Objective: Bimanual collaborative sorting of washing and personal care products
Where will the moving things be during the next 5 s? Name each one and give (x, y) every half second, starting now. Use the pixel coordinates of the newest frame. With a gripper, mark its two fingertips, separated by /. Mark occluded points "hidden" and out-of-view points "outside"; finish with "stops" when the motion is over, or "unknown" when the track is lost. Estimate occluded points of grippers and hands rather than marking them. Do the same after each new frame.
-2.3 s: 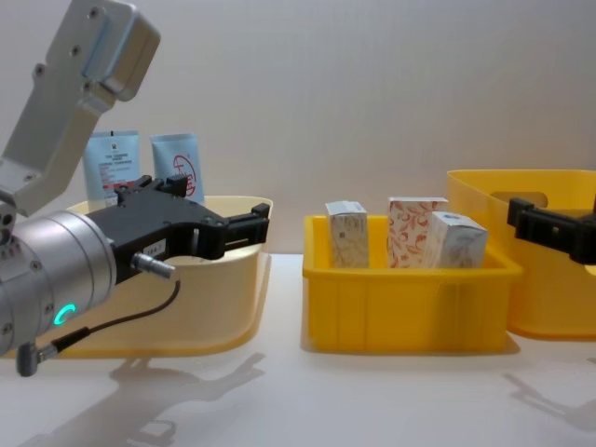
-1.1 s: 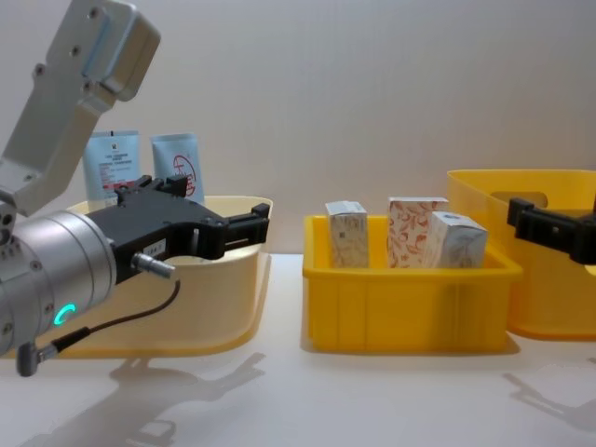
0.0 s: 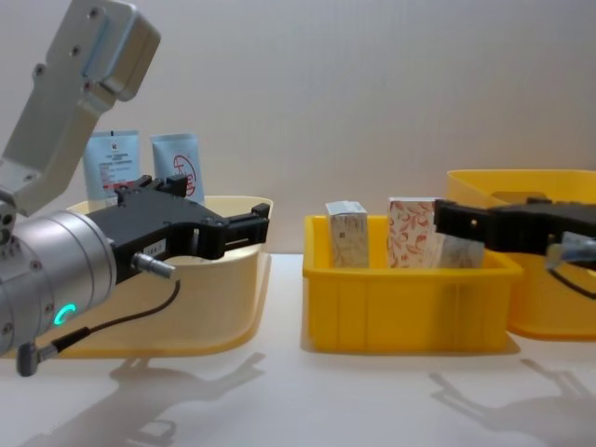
white patterned carton with blue logo: (450, 270) (450, 270) (450, 270) (448, 270) (444, 271) (433, 272) (428, 273) (455, 209) (490, 128) (534, 60) (573, 94)
right gripper: (440, 214)/(533, 210) (425, 221)/(514, 221) (417, 218)/(504, 219) (405, 226)/(490, 226) (390, 238)/(475, 235) (396, 243)/(459, 240) (403, 244)/(452, 240) (434, 179)/(481, 176) (471, 98)/(519, 96) (519, 27)/(567, 27) (567, 56)/(590, 56)

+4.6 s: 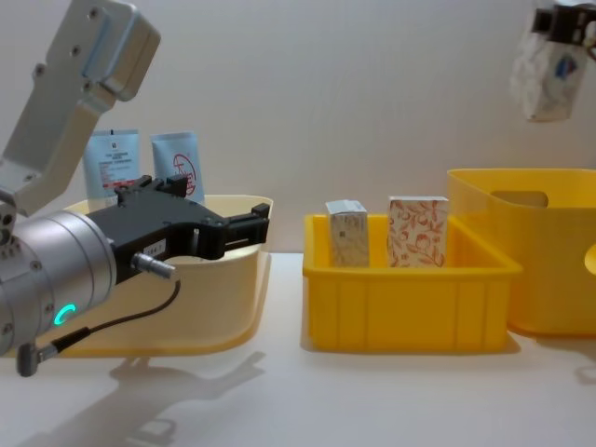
white patterned carton with blue logo: (550, 55) (579, 103) (594, 242) hidden hidden hidden hidden hidden hidden hidden hidden
left gripper: (180, 183)/(264, 215) (180, 183)/(264, 215) (180, 183)/(264, 215) (180, 183)/(264, 215) (180, 183)/(264, 215) (180, 183)/(264, 215) (137, 166)/(223, 202) (96, 154)/(184, 184) (82, 168)/(163, 184) (108, 176)/(182, 188) (133, 185)/(201, 193)
right gripper: (537, 20)/(585, 20) (574, 65)/(592, 65) (592, 103)/(594, 103) (581, 115)/(594, 115) (590, 94)/(594, 94) outside outside outside outside outside outside

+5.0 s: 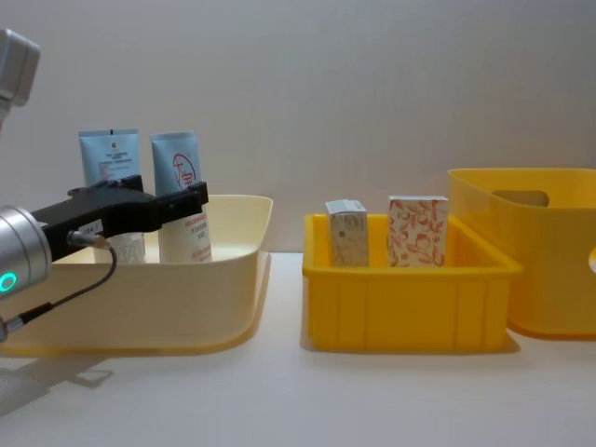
blue and white tube with red logo: (183, 223) (183, 223) (179, 223) (175, 223) (174, 223) (174, 223) (168, 213) (163, 135) (170, 53) (184, 38) (188, 31)
left gripper: (135, 185)/(202, 193) (146, 187)/(207, 195) (150, 191)/(202, 195) (160, 192)/(193, 194) (165, 193)/(191, 194) (164, 192)/(190, 193) (158, 180)/(184, 181) (151, 104)/(177, 104) (148, 8)/(173, 6) (151, 0)/(174, 0) (153, 0)/(176, 0)

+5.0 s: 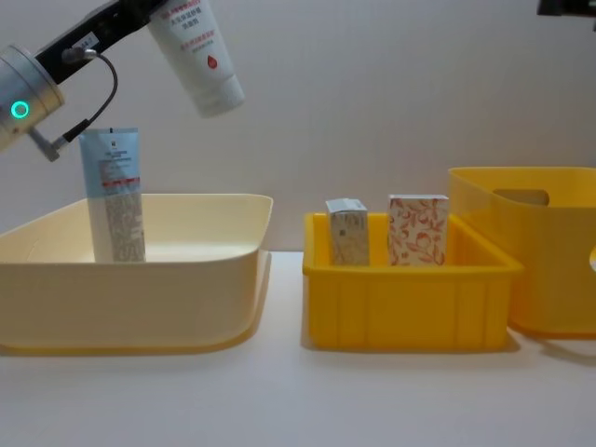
blue and white tube with red logo: (188, 31) (189, 28) (198, 26) (215, 21) (250, 11) (276, 10) (284, 15) (287, 18) (290, 20) (289, 20) (284, 20)
left gripper: (153, 0)/(176, 0) (154, 0)/(177, 0) (163, 0)/(186, 0) (173, 0)/(197, 0) outside outside outside outside outside outside outside
right gripper: (542, 5)/(594, 0) (521, 5)/(549, 2) (504, 2)/(500, 1) (491, 0)/(464, 0) (474, 0)/(442, 0) (406, 0)/(370, 0) (335, 13)/(313, 7) (300, 23)/(286, 15) (275, 31)/(271, 23) (260, 38)/(264, 29) (261, 40)/(266, 33)

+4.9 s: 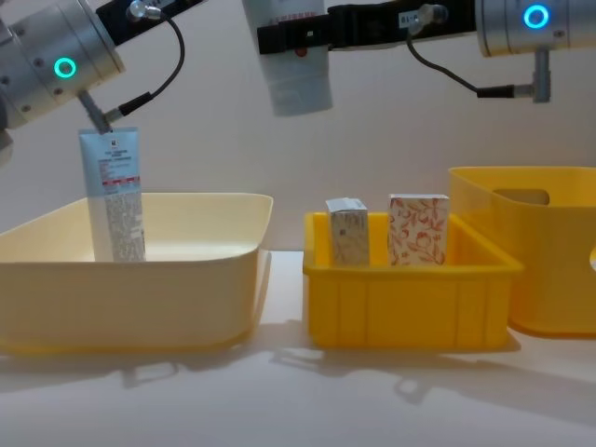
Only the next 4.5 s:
blue and white tube with red logo: (284, 20) (283, 20) (313, 16) (363, 9) (412, 3) (470, 12) (533, 33) (594, 54) hidden (594, 237)
right gripper: (261, 40)/(265, 33) (261, 41)/(266, 33) (291, 35)/(296, 28) (341, 24)/(345, 18) (390, 14)/(395, 8) outside outside outside (594, 133)/(594, 126) (594, 137)/(594, 127)

